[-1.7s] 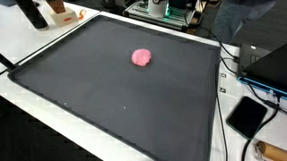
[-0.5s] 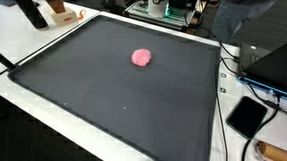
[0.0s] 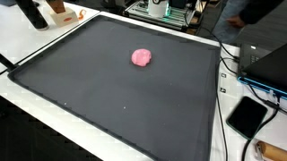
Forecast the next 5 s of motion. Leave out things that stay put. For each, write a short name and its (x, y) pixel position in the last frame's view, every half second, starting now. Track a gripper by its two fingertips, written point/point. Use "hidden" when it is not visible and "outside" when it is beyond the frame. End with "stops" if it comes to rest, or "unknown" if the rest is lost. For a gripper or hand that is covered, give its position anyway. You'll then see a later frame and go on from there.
thin wooden stick: hidden hidden hidden hidden hidden hidden hidden (128, 21) (127, 35) (125, 46) (123, 52)
gripper: outside outside outside outside outside outside outside (124, 18)/(127, 16) (122, 32)/(124, 30) (120, 43)/(122, 42) (118, 51)/(120, 50)

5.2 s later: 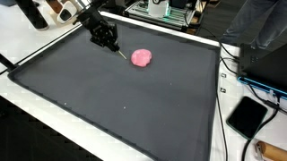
thin wooden stick: (122, 54) (123, 55) (129, 57) (136, 58) (143, 59) (148, 60) (151, 61) (154, 58) (154, 51) (152, 44) (149, 36)
gripper: (116, 51)/(118, 50) (117, 52)/(120, 51) (123, 53)/(126, 53) (132, 56)/(135, 55) (140, 57)/(143, 57) (150, 59)/(153, 60) (153, 59)/(155, 60) (155, 56)/(158, 58) (155, 48)/(158, 50) (153, 40)/(155, 42) (150, 32)/(152, 33)

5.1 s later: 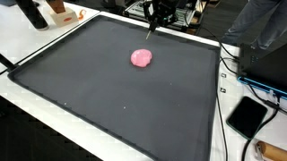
thin wooden stick: (149, 34) (149, 22) (151, 12) (152, 9) (152, 14) (149, 30) (146, 41) (142, 48) (141, 51) stops
gripper: (149, 29)/(151, 30) (147, 15)/(150, 16) outside outside (149, 8)/(153, 7) (146, 24)/(149, 24) (144, 36)/(147, 35) (140, 44)/(143, 44) (139, 47)/(141, 47) (139, 49)/(142, 48) (140, 50)/(142, 49)

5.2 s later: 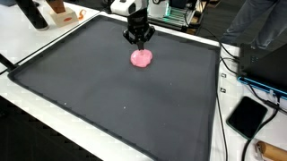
thin wooden stick: (141, 52) (141, 52) (140, 49) (141, 34) (143, 19) (144, 13) (141, 13) (132, 11) (126, 12) (126, 18) (125, 25)
gripper: (139, 50)/(142, 49) (139, 50)/(142, 49) (137, 45)/(140, 44) (136, 28)/(139, 28) (139, 9)/(142, 8) (140, 6)/(144, 6) (140, 6)/(144, 6) (125, 2)/(128, 2) (121, 7)/(124, 5) (121, 15)/(123, 13) (119, 23)/(121, 21)

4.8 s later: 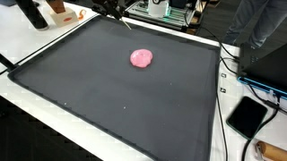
thin wooden stick: (126, 23) (123, 28) (122, 33) (120, 37) (118, 41) (116, 45) (119, 46) (123, 47) (133, 46) (142, 46) (149, 46)
gripper: (119, 20)/(122, 18) (118, 26)/(119, 24) (116, 31)/(118, 29) (115, 35)/(116, 33) (112, 38)/(114, 37) (109, 42)/(112, 40) (110, 43)/(113, 41) (118, 42)/(121, 41) (127, 38)/(130, 37) (140, 38)/(143, 39) (150, 41)/(153, 42)

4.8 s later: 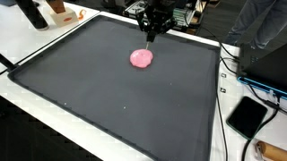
thin wooden stick: (148, 45) (150, 47) (153, 49) (152, 51) (151, 52) (151, 53) (149, 52) (146, 51) (147, 42) (149, 30) (154, 15)
gripper: (147, 40)/(150, 41) (152, 43)/(155, 44) (155, 46)/(157, 47) (154, 48)/(156, 49) (154, 49)/(156, 50) (154, 49)/(156, 51) (151, 49)/(154, 50) (147, 47)/(150, 49) (146, 39)/(149, 40) (147, 25)/(150, 26) (150, 9)/(154, 10)

